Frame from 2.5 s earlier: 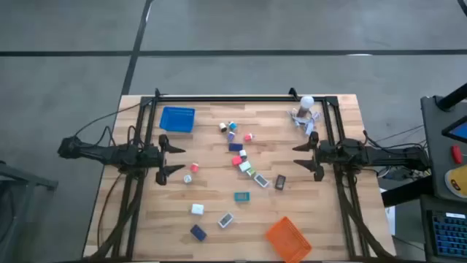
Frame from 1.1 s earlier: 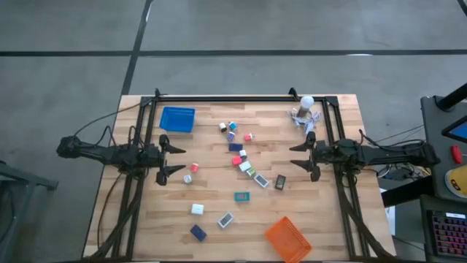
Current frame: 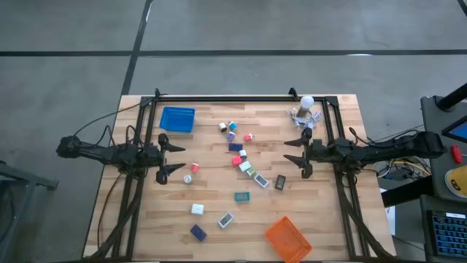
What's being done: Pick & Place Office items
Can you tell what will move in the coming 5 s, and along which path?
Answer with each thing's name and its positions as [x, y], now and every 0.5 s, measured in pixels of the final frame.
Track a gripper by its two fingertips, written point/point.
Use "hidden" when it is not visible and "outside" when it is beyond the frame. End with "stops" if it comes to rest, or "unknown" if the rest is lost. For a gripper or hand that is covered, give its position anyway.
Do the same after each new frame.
red and white stamp: [195, 167] [195, 167] [195, 167] hidden hidden hidden hidden hidden hidden hidden [224, 169]
robot's left gripper: [186, 150]/[185, 164] [191, 151]/[191, 166] [195, 148]/[199, 161] [190, 155]/[197, 165] [192, 161]/[201, 170] [189, 161]/[197, 170] [194, 164]/[203, 173] [194, 165]/[201, 174] [195, 166]/[198, 170] [218, 170]/[220, 175] [226, 167]/[226, 174]
robot's right gripper: [283, 155]/[283, 144] [279, 156]/[280, 144] [275, 158]/[275, 147] [275, 158]/[275, 147] [275, 159]/[275, 149] [275, 162]/[275, 151] [275, 162]/[275, 151] [275, 162]/[275, 152] [275, 162]/[275, 152] [275, 162]/[275, 152] [269, 172]/[267, 160]

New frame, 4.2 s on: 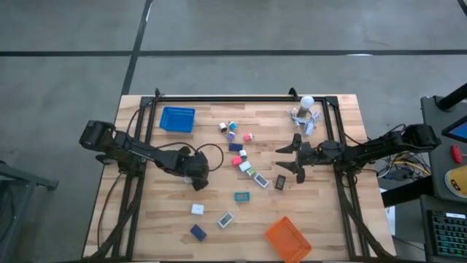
red and white stamp: hidden hidden [227, 171] [233, 178] [239, 180] [240, 178] [239, 179] [239, 180] [239, 180] [239, 180] [240, 184]
robot's left gripper: [200, 166]/[203, 171] [227, 169]/[228, 175] [227, 170]/[227, 177] [237, 176]/[236, 183] [241, 177]/[241, 184] [242, 175]/[242, 182] [241, 176]/[241, 182] [241, 176]/[241, 182] [241, 176]/[241, 182] [241, 176]/[240, 183] [239, 169]/[239, 188]
robot's right gripper: [275, 162]/[275, 152] [275, 166]/[274, 155] [253, 175]/[252, 163] [238, 180]/[238, 168] [240, 184]/[238, 170] [241, 186]/[239, 172] [237, 184]/[236, 173] [237, 185]/[236, 176] stops

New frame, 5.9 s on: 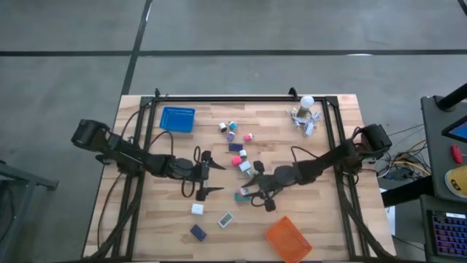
red and white stamp: [244, 191] [258, 208] [270, 221] hidden hidden hidden hidden hidden hidden hidden hidden
robot's left gripper: [225, 170]/[223, 188] [222, 168]/[221, 187] [222, 167]/[221, 186] [222, 167]/[221, 186] [222, 167]/[221, 185] [222, 168]/[221, 186] [222, 168]/[221, 186] [221, 165]/[221, 183] [215, 161]/[218, 177] [200, 164]/[205, 181] [185, 165]/[191, 181]
robot's right gripper: [245, 196]/[243, 190] [260, 213]/[258, 207] [273, 229]/[271, 223] [284, 237]/[283, 231] [285, 239]/[284, 233] [284, 240]/[283, 230] [282, 241]/[280, 229] [266, 221]/[265, 209] [258, 210]/[259, 198] stops

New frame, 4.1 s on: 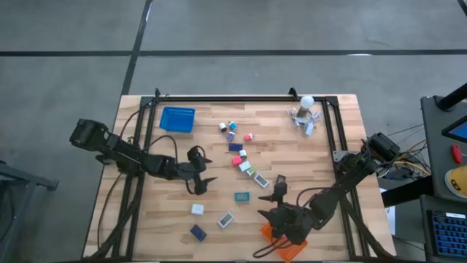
robot's left gripper: [212, 162]/[216, 178] [194, 164]/[199, 181] [183, 166]/[189, 182] [185, 172]/[191, 188] [186, 171]/[191, 186] [186, 173]/[190, 185] [186, 175]/[190, 186] [187, 174]/[191, 185] [187, 171]/[190, 182] [188, 174]/[190, 179] [189, 172]/[191, 177]

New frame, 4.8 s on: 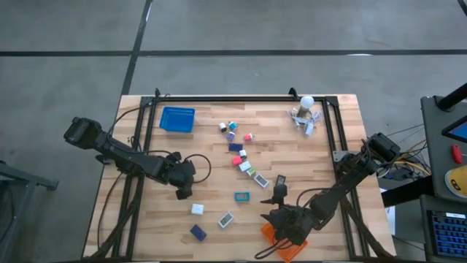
green and white stamp: hidden hidden hidden [220, 182] [232, 186] [235, 187] [238, 188] [241, 189] stops
robot's left gripper: [188, 172]/[190, 178] [200, 170]/[201, 176] [211, 174]/[211, 181] [223, 182]/[223, 189] [232, 182]/[231, 190] [236, 185]/[235, 192] [240, 185]/[240, 193] stops
robot's right gripper: [261, 214]/[261, 202] [261, 214]/[261, 202] [257, 216]/[256, 203] [248, 198]/[246, 184] [245, 195]/[244, 183] [244, 193]/[244, 180] [244, 193]/[244, 180] [245, 195]/[244, 182] [244, 195]/[244, 182] [242, 193]/[242, 180] [240, 192]/[240, 182]

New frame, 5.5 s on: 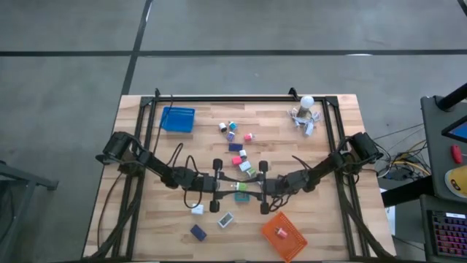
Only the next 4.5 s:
green and white stamp: [242, 186] [242, 187] [242, 187] [242, 189] [245, 196] [260, 209] [270, 221] [277, 231] [280, 235] hidden
robot's left gripper: [241, 183]/[240, 190] [241, 183]/[241, 191] [241, 184]/[241, 192] [238, 185]/[235, 205] [226, 179]/[222, 200] [220, 174]/[218, 194] stops
robot's right gripper: [240, 191]/[240, 185] [241, 192]/[240, 186] [241, 192]/[240, 186] [241, 193]/[240, 186] [245, 200]/[245, 194] [261, 214]/[260, 208] [278, 229]/[277, 223] [283, 238]/[282, 232] stops

